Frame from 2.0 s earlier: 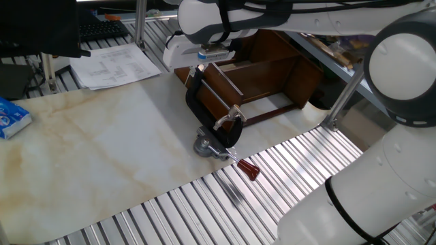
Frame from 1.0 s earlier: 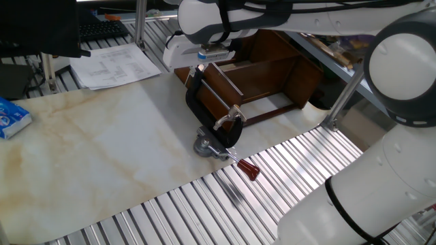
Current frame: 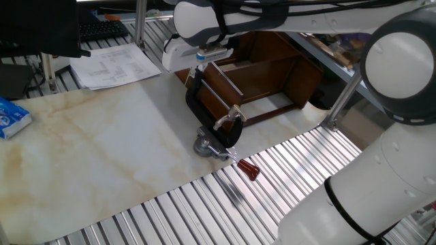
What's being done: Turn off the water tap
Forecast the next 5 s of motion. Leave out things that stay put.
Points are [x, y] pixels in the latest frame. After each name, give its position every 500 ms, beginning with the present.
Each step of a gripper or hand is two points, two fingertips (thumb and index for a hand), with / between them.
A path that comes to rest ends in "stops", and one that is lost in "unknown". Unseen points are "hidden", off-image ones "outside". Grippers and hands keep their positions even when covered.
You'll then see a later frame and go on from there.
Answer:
gripper: [195, 88]/[195, 88] [195, 88]/[195, 88] [195, 88]/[195, 88] [195, 88]/[195, 88] [195, 88]/[195, 88] [194, 88]/[194, 88] [194, 89]/[194, 89] [195, 90]/[195, 90] [199, 93]/[199, 93] [206, 93]/[206, 93] [219, 93]/[219, 93]

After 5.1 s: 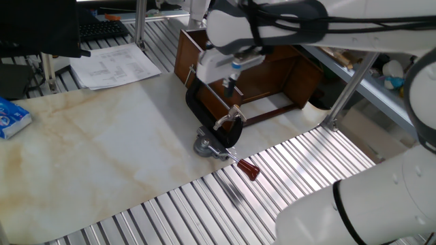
gripper: [226, 96]/[226, 96] [242, 102]/[242, 102] [250, 108]/[250, 108] [250, 108]/[250, 108] [250, 107]/[250, 107] [253, 106]/[253, 106] [255, 108]/[255, 108] [252, 114]/[252, 114] [250, 117]/[250, 117] [249, 120]/[249, 120] [248, 123]/[248, 123]

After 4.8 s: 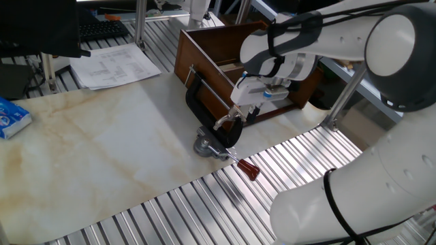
human hand: outside outside outside outside [168, 53]/[171, 63] [182, 60]/[187, 67] [187, 62]/[193, 69] [188, 64]/[194, 70] [190, 66]/[196, 71] [191, 68]/[198, 74] [193, 69]/[199, 77]
gripper: [249, 123]/[249, 123] [248, 123]/[248, 123] [246, 123]/[246, 123] [246, 123]/[246, 123] [246, 122]/[246, 122] [245, 120]/[245, 120] [241, 124]/[241, 124] [238, 126]/[238, 126] [239, 129]/[239, 129] [240, 132]/[240, 132] [240, 134]/[240, 134]

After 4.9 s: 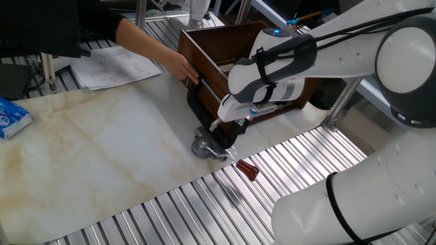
gripper: [240, 134]/[240, 134] [237, 134]/[237, 134] [237, 133]/[237, 133] [244, 126]/[244, 126] [249, 120]/[249, 120] [249, 120]/[249, 120] [243, 121]/[243, 121] [240, 119]/[240, 119] [239, 120]/[239, 120] [235, 116]/[235, 116] [233, 115]/[233, 115]

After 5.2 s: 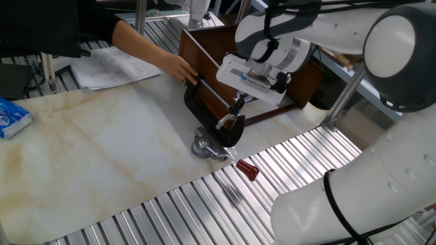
gripper: [233, 115]/[233, 115] [230, 111]/[230, 111] [229, 110]/[229, 110] [231, 113]/[231, 113] [236, 119]/[236, 119] [241, 124]/[241, 124] [248, 134]/[248, 134] [248, 140]/[248, 140] [246, 146]/[246, 146] stops

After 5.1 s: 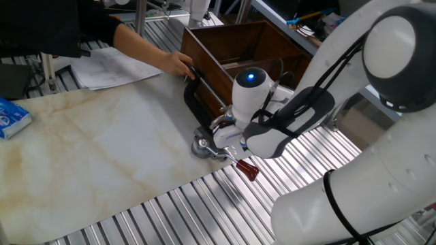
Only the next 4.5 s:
gripper: [245, 149]/[245, 149] [244, 152]/[244, 152] [245, 153]/[245, 153] [245, 154]/[245, 154] [236, 152]/[236, 152] [232, 150]/[232, 150] [232, 154]/[232, 154] stops

